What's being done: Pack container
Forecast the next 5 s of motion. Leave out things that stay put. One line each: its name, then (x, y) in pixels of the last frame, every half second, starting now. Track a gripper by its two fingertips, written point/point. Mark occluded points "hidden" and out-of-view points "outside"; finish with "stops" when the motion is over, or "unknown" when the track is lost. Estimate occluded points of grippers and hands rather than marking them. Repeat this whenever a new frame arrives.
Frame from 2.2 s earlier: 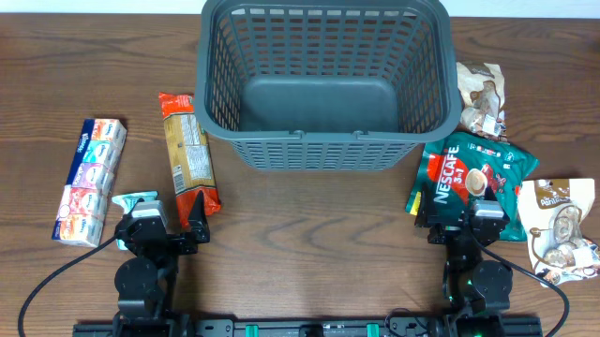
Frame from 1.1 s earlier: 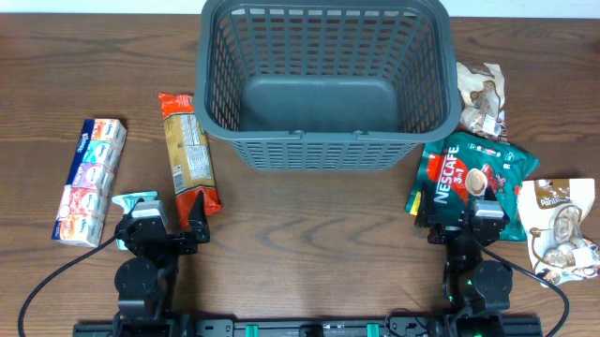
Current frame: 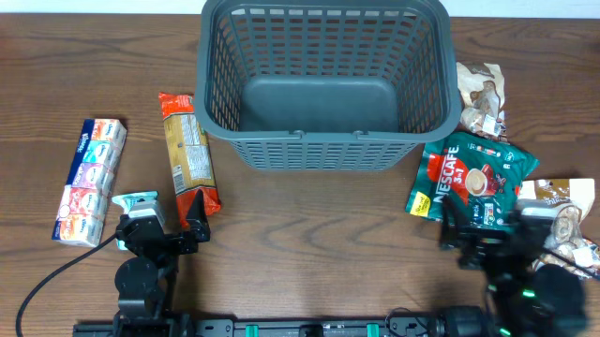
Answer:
beige and brown snack pouch: (560, 230) (560, 230) (560, 230) (560, 230) (560, 230) (560, 230) (560, 230) (559, 230) (558, 229) (558, 228) (573, 190)
right gripper: (448, 198)/(525, 204) (518, 220)/(592, 180) (542, 200)/(598, 202) (565, 181)/(598, 207) (573, 179)/(598, 206) (568, 177)/(598, 195) (565, 188)/(598, 199) (562, 197)/(593, 207) (557, 205)/(583, 214) (553, 213)/(574, 221) (571, 183)/(587, 189)

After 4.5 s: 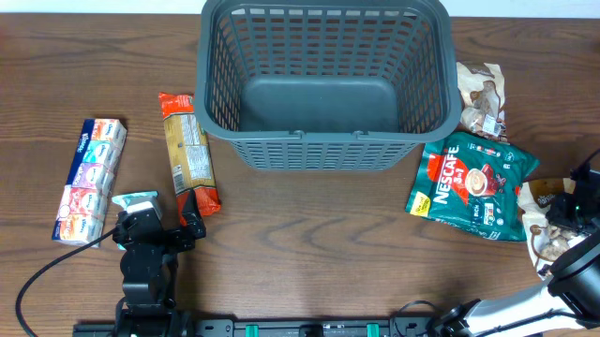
beige and brown snack pouch: (558, 228) (573, 190) (589, 152) (461, 71) (360, 78) (330, 107) stops
right gripper: (553, 213)/(574, 221) (571, 183)/(587, 189) (589, 152)/(598, 157) (466, 69)/(481, 83) (357, 70)/(372, 85) (324, 97)/(357, 111) (421, 46)/(470, 60) (461, 89)/(512, 106) (482, 160)/(531, 180) (481, 172)/(516, 188) (476, 168)/(493, 180)

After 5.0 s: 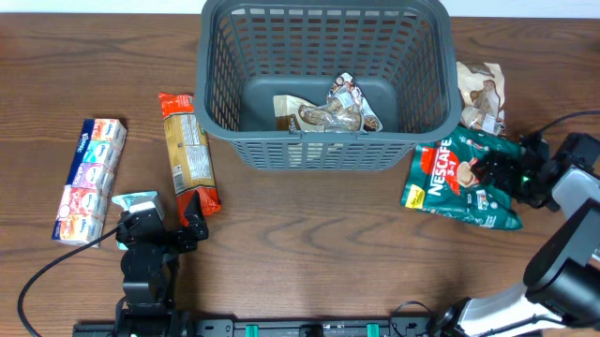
green Nescafe bag: (465, 178) (474, 179) (482, 180) (524, 151) (497, 55) (378, 53) (347, 82) (345, 99) stops
right gripper: (476, 168)/(493, 180) (487, 168)/(502, 180) (498, 168)/(512, 181) (538, 145)/(548, 160) (515, 46)/(524, 67) (395, 38)/(411, 55) (357, 67)/(376, 80) (388, 72)/(418, 84) (487, 37)/(538, 51) (481, 60)/(527, 73) (465, 79)/(507, 92)

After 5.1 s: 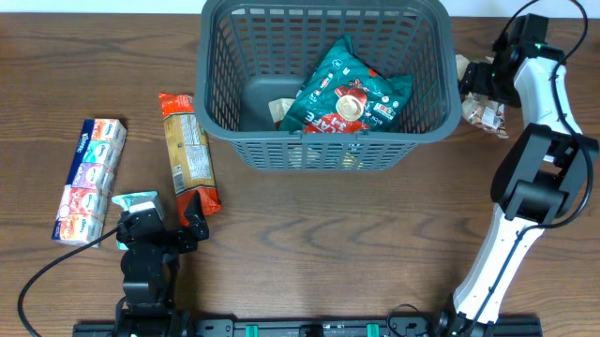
crumpled beige snack pouch: (481, 95) (481, 93) (481, 86) (527, 30) (387, 38) (349, 79) (349, 107) hidden hidden hidden hidden
left gripper: (127, 203)/(196, 192) (127, 203)/(196, 192) (127, 203)/(196, 192) (127, 203)/(196, 192) (127, 203)/(196, 192) (127, 203)/(196, 192) (122, 199)/(193, 187) (109, 187)/(184, 175) (103, 172)/(179, 159) (128, 142)/(191, 132) (147, 126)/(200, 119)
right gripper: (463, 82)/(504, 95) (470, 90)/(487, 95) (469, 84)/(487, 89) (509, 35)/(531, 42) (402, 36)/(419, 52) (345, 75)/(367, 89) (351, 102)/(384, 115) (419, 104)/(468, 121) (471, 109)/(532, 129) (459, 125)/(518, 141) (453, 134)/(511, 148)

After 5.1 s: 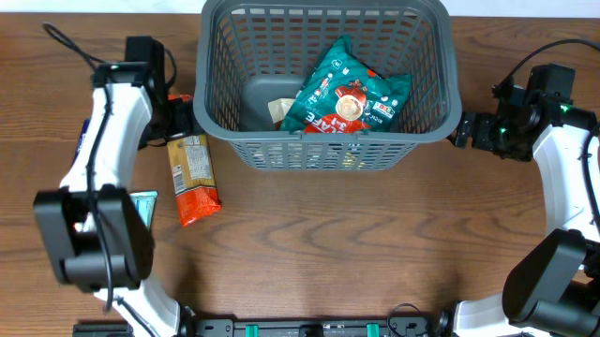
orange spaghetti pack: (189, 158) (189, 158) (191, 155) (187, 158) (137, 106) (180, 51) (298, 36) (304, 71) (309, 106) (311, 120) (311, 120)
left gripper: (150, 126)/(202, 119) (157, 140)/(209, 133) (180, 149)/(200, 146) (174, 150)/(195, 146) (122, 117)/(155, 112) (161, 82)/(186, 92) (258, 67)/(279, 79) (246, 72)/(277, 88) (234, 78)/(275, 97) (141, 140)/(197, 154) (66, 225)/(150, 215)

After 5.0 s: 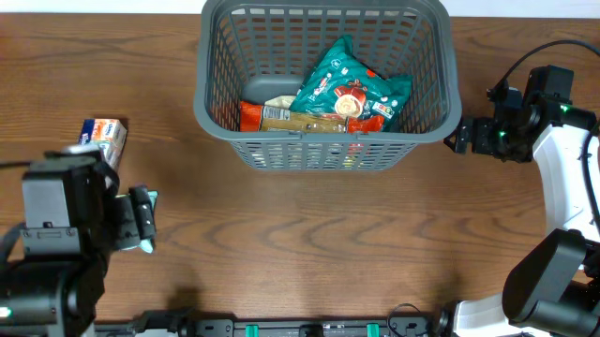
small teal wipes packet: (136, 221) (136, 221) (136, 221) (136, 221) (136, 221) (138, 219) (135, 201) (147, 91) (251, 76) (269, 98) (263, 112)
left gripper: (66, 225)/(150, 215) (103, 221)/(171, 208) (111, 206)/(172, 201) (108, 200)/(164, 198) (109, 204)/(163, 200) (122, 208)/(159, 203) (122, 190)/(150, 185) (131, 93)/(160, 90) (239, 71)/(260, 84) (259, 75)/(287, 97) (251, 71)/(284, 96)

